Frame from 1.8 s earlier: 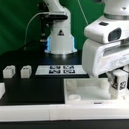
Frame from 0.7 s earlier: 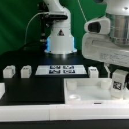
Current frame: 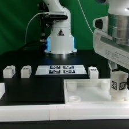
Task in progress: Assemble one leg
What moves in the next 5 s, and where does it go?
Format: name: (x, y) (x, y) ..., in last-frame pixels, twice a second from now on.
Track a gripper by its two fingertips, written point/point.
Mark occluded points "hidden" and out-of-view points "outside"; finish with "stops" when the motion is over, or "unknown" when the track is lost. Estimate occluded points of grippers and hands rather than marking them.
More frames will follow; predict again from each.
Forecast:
gripper: (118, 78)/(127, 83) (114, 75)/outside (109, 78)/outside (108, 82)/outside (109, 84)/(128, 77) (113, 82)/(123, 79) (113, 81)/(125, 80) (116, 79)/(127, 82) (118, 78)/(128, 83) (114, 76)/outside (109, 79)/outside

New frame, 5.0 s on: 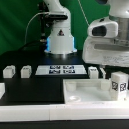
white square tabletop: (96, 93) (96, 93) (96, 93) (96, 92) (96, 92) (96, 92) (96, 90) (95, 91) (95, 92) stops
gripper: (109, 79)/outside (109, 83)/outside (112, 84)/(126, 78) (114, 83)/(122, 79) (114, 81)/(125, 80) (115, 80)/(127, 82) (118, 79)/(128, 83) (118, 78)/outside (111, 78)/outside (110, 82)/outside (112, 86)/(128, 78)

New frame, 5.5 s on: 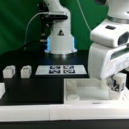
white table leg with tags: (118, 86) (118, 85) (119, 85) (120, 85) (119, 85) (118, 86) stops
gripper: (113, 85)/(125, 78) (115, 84)/(122, 80) (114, 83)/(124, 81) (114, 81)/(126, 83) (116, 80)/(126, 84) (114, 78)/outside (108, 79)/outside (106, 83)/outside (108, 86)/(126, 79) (110, 86)/(123, 79) (113, 84)/(120, 80)

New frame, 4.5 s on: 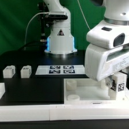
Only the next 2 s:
white table leg with tags: (118, 86) (118, 86) (119, 86) (117, 85) (111, 86)
white square tabletop: (96, 92) (95, 92) (96, 92) (93, 89) (89, 89)
gripper: (110, 86)/(123, 79) (113, 84)/(120, 80) (113, 83)/(124, 82) (112, 81)/(123, 83) (104, 79)/(114, 84)

